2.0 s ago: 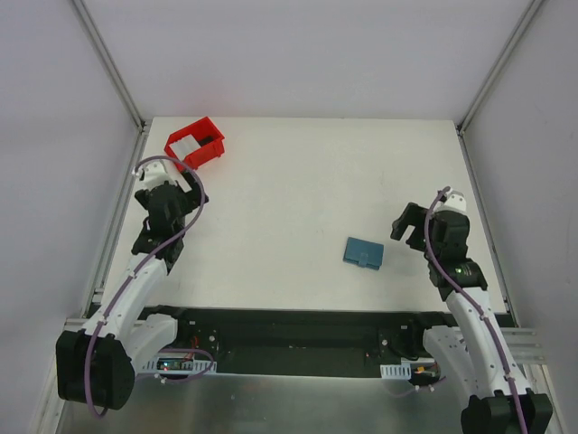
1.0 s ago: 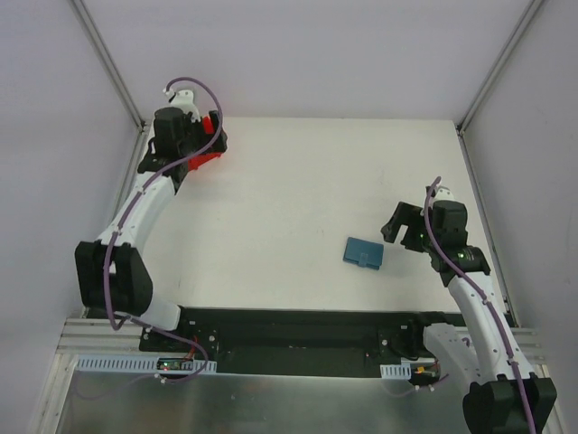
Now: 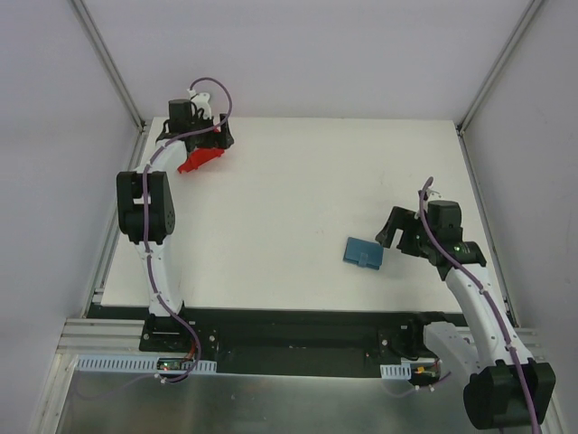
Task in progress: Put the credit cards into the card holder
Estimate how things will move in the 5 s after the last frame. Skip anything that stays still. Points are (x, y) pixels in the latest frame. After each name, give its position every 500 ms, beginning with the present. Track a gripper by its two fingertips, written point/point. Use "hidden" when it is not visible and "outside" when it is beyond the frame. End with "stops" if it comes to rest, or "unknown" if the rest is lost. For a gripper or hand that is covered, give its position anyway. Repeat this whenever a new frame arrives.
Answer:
red plastic bin with cards: (195, 146) (201, 149) (207, 152) (213, 155) (239, 172) (273, 189) (285, 195) (285, 195) (286, 195) (291, 196) (301, 200)
robot's left gripper: (210, 137)/(234, 139) (212, 140)/(235, 142) (216, 144)/(238, 145) (236, 155)/(257, 156) (257, 173)/(278, 173) (304, 197)/(325, 195) (294, 178)/(319, 179) (224, 209)/(250, 202) (222, 216)/(248, 210) (224, 217)/(250, 212) (227, 221)/(252, 216)
robot's right gripper: (378, 237)/(405, 244) (375, 239)/(401, 246) (374, 239)/(400, 247) (372, 241)/(398, 250) (372, 246)/(397, 255) (371, 245)/(396, 255) (359, 233)/(381, 244) (316, 200)/(333, 206) (311, 196)/(325, 199) (319, 196)/(326, 196) (326, 197)/(332, 196)

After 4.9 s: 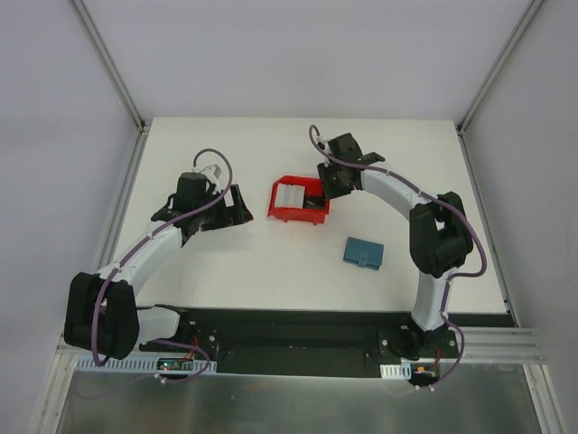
blue card holder: (363, 253) (363, 253) (363, 253) (363, 253) (372, 256) (375, 258) (375, 259) (365, 257) (352, 254) (343, 257) (316, 266)
robot's left gripper: (227, 221)/(252, 215) (228, 221)/(253, 217) (228, 226)/(253, 222) (231, 235)/(255, 232) (236, 239)/(260, 238) (242, 244)/(266, 243) (265, 251)/(287, 256) (280, 253)/(301, 260) (272, 244)/(295, 249) (232, 240)/(259, 236) (225, 249)/(252, 245)
robot's right gripper: (326, 197)/(331, 196) (331, 197)/(337, 194) (347, 204)/(364, 200) (364, 243)/(381, 248) (370, 243)/(390, 252) (373, 247)/(395, 256) (375, 255)/(398, 261) (379, 261)/(383, 262) (376, 251)/(376, 251) (350, 264)/(350, 264) (314, 289)/(326, 282)

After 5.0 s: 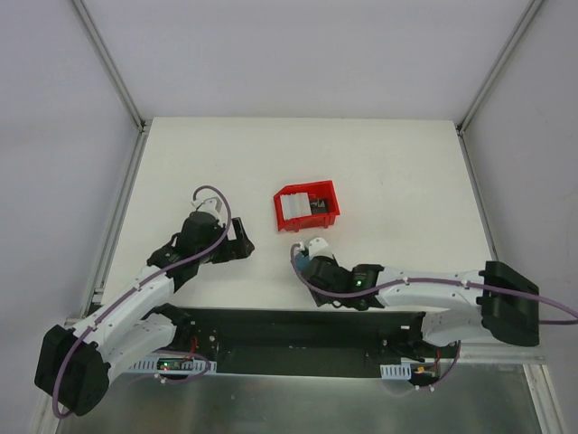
blue card holder: (313, 267) (312, 267) (307, 267) (295, 269) (296, 268) (292, 266) (291, 266) (290, 266) (291, 266) (295, 267) (294, 269)
robot's left gripper: (226, 249)/(253, 245) (257, 260)/(280, 260) (278, 263)/(295, 261) (285, 258)/(301, 257) (282, 265)/(297, 265) (289, 268)/(298, 267) (288, 268)/(296, 268) (284, 268)/(295, 269) (285, 266)/(287, 266) (291, 265)/(291, 266) (292, 268)/(292, 268)
robot's right gripper: (315, 290)/(327, 283) (327, 266)/(341, 265) (319, 275)/(325, 275) (300, 286)/(306, 285) (306, 275)/(314, 274) (301, 275)/(306, 275) (298, 275)/(304, 275) (299, 274)/(304, 275) (299, 274)/(304, 275) (305, 267)/(313, 265) (303, 272)/(310, 269)

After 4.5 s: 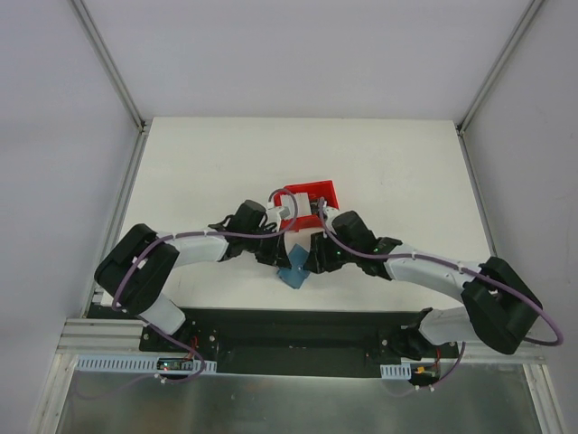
blue card holder: (295, 267) (294, 269) (293, 271) (292, 273) (291, 276) (290, 278) (289, 278) (286, 274) (283, 270) (279, 262) (278, 262)
robot's left gripper: (291, 266)/(292, 266) (292, 268)/(292, 268) (290, 270)/(290, 270) (289, 271)/(289, 271) (286, 272)/(287, 272) (285, 273)/(286, 273) (286, 274)/(286, 273) (284, 274)/(284, 274) (278, 271)/(279, 271) (272, 260)/(273, 260) (272, 260)/(272, 260)
robot's right gripper: (304, 267)/(312, 264) (302, 272)/(309, 270) (301, 277)/(305, 275) (297, 280)/(300, 278) (294, 284)/(294, 284) (292, 288)/(293, 287) (291, 286)/(292, 285) (294, 287)/(294, 287) (299, 295)/(300, 293) (307, 278)/(309, 277) (282, 255)/(283, 255)

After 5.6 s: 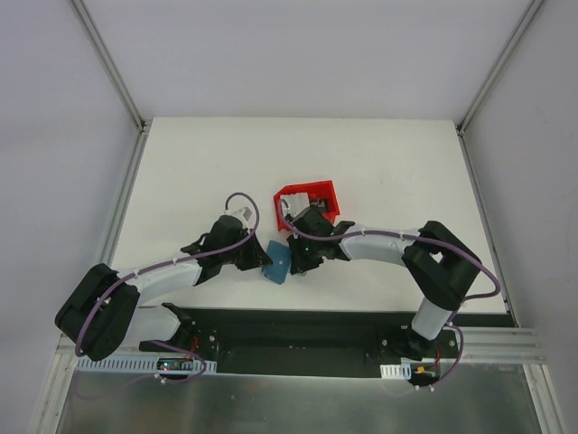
robot's left gripper: (271, 260)/(272, 260) (259, 262)/(277, 259) (274, 255)/(296, 259) (279, 257)/(301, 264) (280, 259)/(296, 265) (278, 259)/(295, 267) (289, 258)/(290, 259) (275, 249)/(278, 250) (265, 249)/(265, 249) (256, 258)/(256, 258) (270, 262)/(270, 262)
robot's right gripper: (293, 272)/(294, 271) (296, 271)/(297, 271) (301, 274)/(302, 274) (301, 274)/(302, 274) (301, 274)/(302, 274) (301, 273)/(302, 273) (302, 273)/(302, 273) (301, 273)/(302, 273) (301, 273)/(302, 273) (305, 270)/(306, 270) (324, 264)/(327, 264)

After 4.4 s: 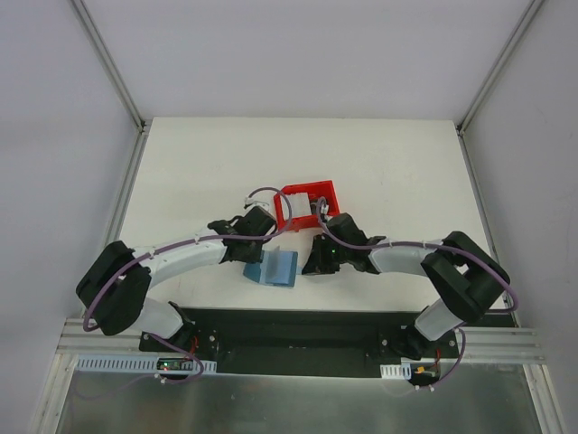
blue card holder: (273, 268) (280, 270) (288, 273) (294, 275) (295, 275) (296, 275) (296, 276) (294, 274) (292, 272) (292, 269) (289, 267)
robot's left gripper: (253, 256)/(253, 256) (267, 262)/(267, 262) (275, 263)/(275, 263) (275, 264)/(275, 264) (275, 265)/(278, 264) (277, 264)/(279, 264) (278, 265)/(279, 265) (277, 266)/(277, 266) (271, 266)/(271, 266) (271, 263)/(271, 263) (267, 263)/(267, 263)
robot's right gripper: (303, 271)/(304, 271) (321, 268)/(324, 268) (320, 250)/(325, 250) (307, 267)/(311, 267) (307, 273)/(311, 273) (306, 272)/(309, 272) (306, 272)/(309, 272) (306, 272)/(309, 272) (300, 259)/(310, 258) (308, 237)/(324, 236) (319, 220)/(338, 219)

